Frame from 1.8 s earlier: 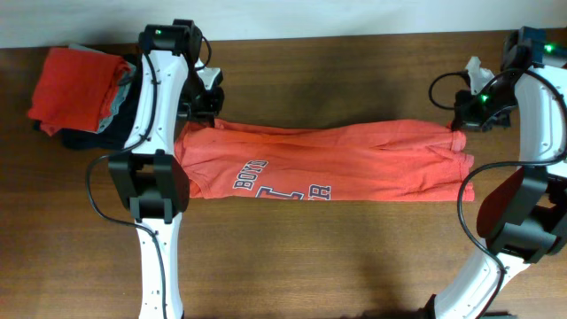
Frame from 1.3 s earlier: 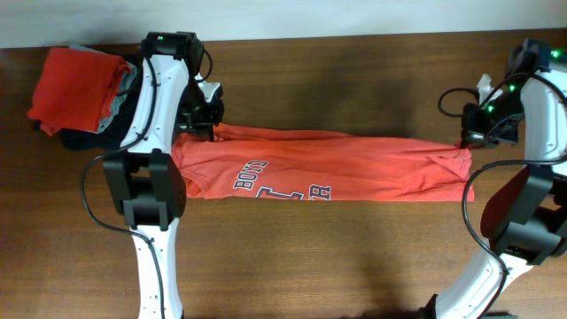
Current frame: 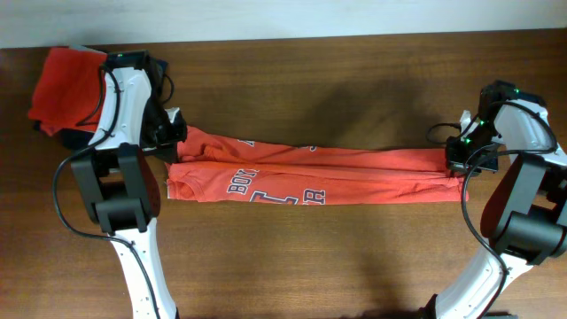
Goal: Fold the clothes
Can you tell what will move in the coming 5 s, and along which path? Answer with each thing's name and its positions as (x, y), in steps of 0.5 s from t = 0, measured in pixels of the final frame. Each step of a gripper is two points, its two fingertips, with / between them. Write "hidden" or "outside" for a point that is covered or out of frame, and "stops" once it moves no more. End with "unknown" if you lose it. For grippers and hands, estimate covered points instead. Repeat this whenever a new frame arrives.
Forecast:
robot's left gripper: (178, 165)/(178, 165) (193, 173)/(193, 173) (196, 180)/(196, 180) (180, 161)/(206, 158) (190, 141)/(213, 139) (191, 145)/(219, 143) (191, 142)/(219, 140) stops
robot's right gripper: (453, 176)/(453, 176) (454, 178)/(454, 178) (452, 185)/(452, 185) (441, 169)/(473, 177) (419, 141)/(439, 146) (367, 155)/(379, 152) (347, 178)/(357, 174) (352, 203)/(358, 202) (338, 180)/(344, 179) (297, 176)/(304, 174) (283, 204)/(289, 201)

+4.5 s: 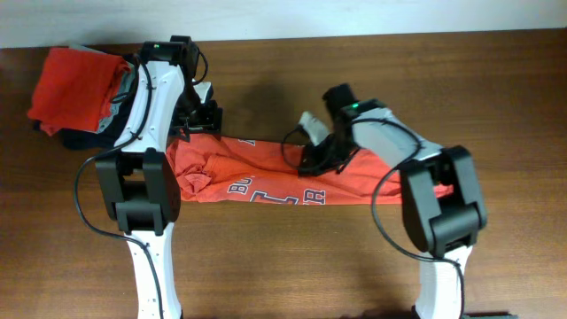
robot's left gripper: (191, 140)/(220, 138) (191, 140)/(219, 138) (192, 142)/(218, 142) (205, 136)/(226, 148) (216, 145)/(229, 161) (222, 159)/(222, 159) (235, 162)/(235, 162) (250, 167)/(250, 167) (250, 159)/(250, 159) (243, 142)/(256, 168) (190, 114)/(225, 130)
robot's right gripper: (297, 176)/(304, 174) (283, 204)/(289, 201) (308, 178)/(316, 176) (360, 159)/(374, 159) (374, 156)/(394, 157) (374, 155)/(397, 155) (379, 156)/(393, 156) (360, 155)/(360, 155) stops

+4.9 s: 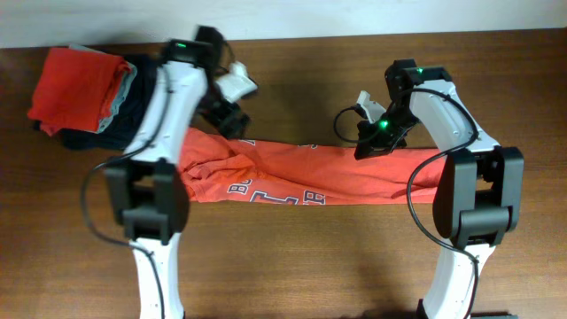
robot's left gripper: (211, 113)/(239, 136) (168, 148)/(198, 148) (179, 166)/(200, 165) (186, 170)/(205, 170) (196, 174)/(196, 174) (194, 154)/(194, 154) (177, 146)/(215, 148) (159, 141)/(197, 135) (141, 152)/(178, 141) (117, 153)/(155, 137) (117, 153)/(155, 137)
robot's right gripper: (356, 157)/(357, 157) (356, 155)/(357, 155) (356, 155)/(358, 155) (356, 155)/(358, 155) (356, 155)/(358, 155) (356, 155)/(358, 155) (356, 157)/(358, 157) (315, 158)/(315, 158) (261, 142)/(263, 140) (225, 148)/(226, 147) (211, 156)/(211, 156)

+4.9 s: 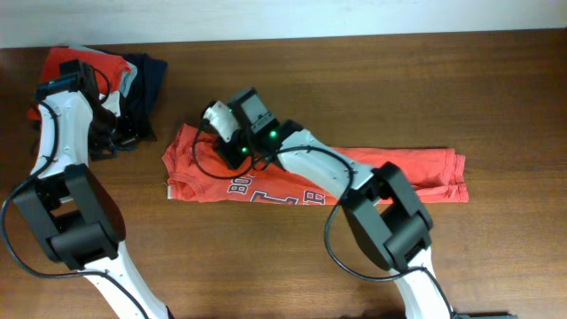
robot's right gripper: (213, 149)/(213, 149) (221, 181)/(222, 181) (221, 163)/(221, 162) (252, 158)/(252, 157) (268, 182)/(268, 182) (255, 153)/(256, 153) (260, 184)/(260, 184) (252, 155)/(252, 155) (246, 185)/(247, 185) (247, 190)/(247, 190) (198, 161)/(210, 145)

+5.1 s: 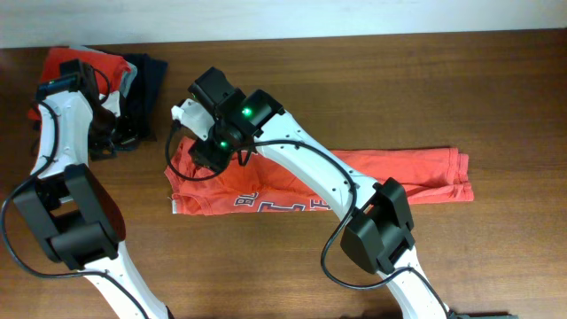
robot's right gripper: (196, 163)/(207, 146) (201, 165)/(205, 154) (206, 174)/(209, 162) (212, 167)/(212, 167) (222, 161)/(222, 161) (233, 165)/(235, 156) (203, 135)/(208, 119) (186, 164)/(189, 150) (190, 171)/(194, 157) (193, 172)/(196, 161) (195, 175)/(198, 166)

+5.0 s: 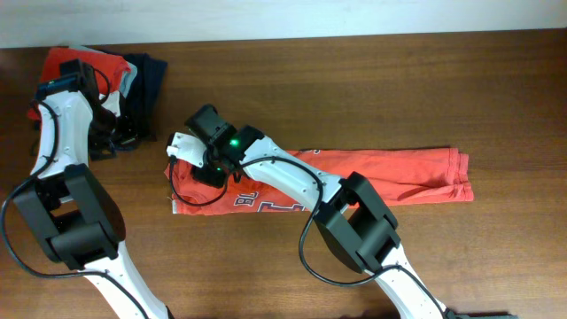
robot's right gripper: (195, 175)/(198, 166) (195, 170)/(196, 170) (187, 172)/(187, 172) (182, 172)/(186, 159) (194, 150)/(197, 145) (202, 177)/(202, 177) (206, 175)/(208, 171) (232, 128)/(235, 124) (261, 193)/(261, 193) (307, 147)/(308, 146) (434, 132)/(461, 141)

